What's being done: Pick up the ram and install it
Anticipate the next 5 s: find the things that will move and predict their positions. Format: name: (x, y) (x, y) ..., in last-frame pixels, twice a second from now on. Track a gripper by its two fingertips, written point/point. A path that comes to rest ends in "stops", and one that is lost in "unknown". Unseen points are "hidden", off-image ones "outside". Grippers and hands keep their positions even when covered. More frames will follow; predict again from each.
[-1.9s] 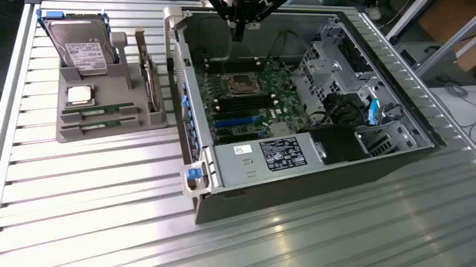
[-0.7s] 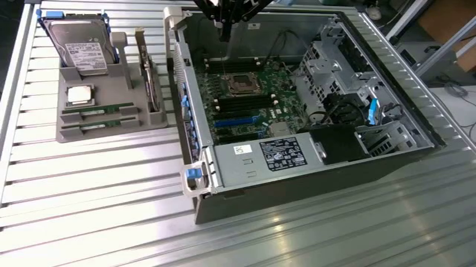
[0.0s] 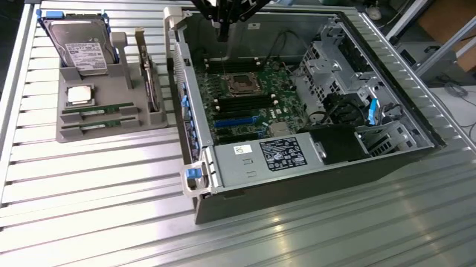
black robot gripper: (220, 41)/(225, 41) (218, 41)/(223, 41) (215, 41)/(221, 41) (213, 42)/(218, 42) (209, 42)/(214, 42) (207, 42)/(212, 42) (205, 42)/(210, 42) (203, 42)/(208, 42) (202, 42)/(207, 42) (199, 42)/(204, 42) (197, 42)/(202, 42)

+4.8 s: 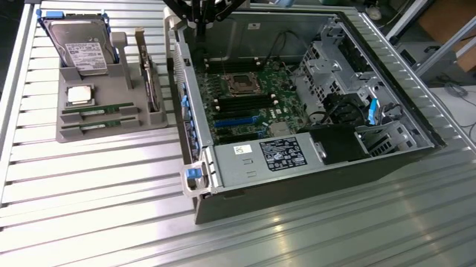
black robot gripper: (198, 42)/(203, 42) (196, 42)/(201, 42) (194, 42)/(199, 42) (193, 42)/(198, 42) (190, 42)/(196, 42) (188, 42)/(193, 42) (186, 42)/(191, 42) (184, 42)/(189, 42) (180, 42)/(185, 42) (176, 42)/(181, 42) (173, 42)/(178, 42)

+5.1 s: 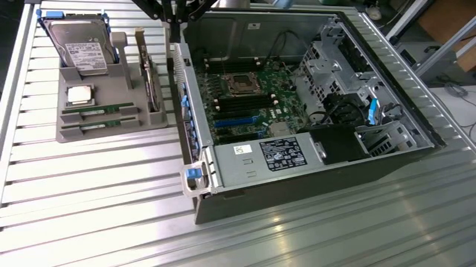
black robot gripper: (173, 42)/(178, 42) (169, 42)/(175, 42) (166, 42)/(171, 42) (163, 42)/(168, 42) (160, 42)/(165, 42) (157, 42)/(162, 42) (154, 43)/(160, 43) (152, 43)/(157, 43) (149, 43)/(155, 43) (147, 43)/(152, 43) (144, 43)/(150, 43)

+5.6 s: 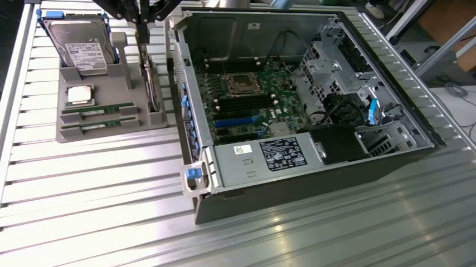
black robot gripper: (141, 43)/(147, 43) (137, 43)/(142, 43) (132, 43)/(137, 43) (127, 43)/(132, 43) (124, 43)/(129, 43) (120, 44)/(126, 44) (116, 44)/(122, 44) (112, 44)/(117, 44) (107, 44)/(112, 44) (102, 44)/(107, 44) (97, 44)/(103, 44)

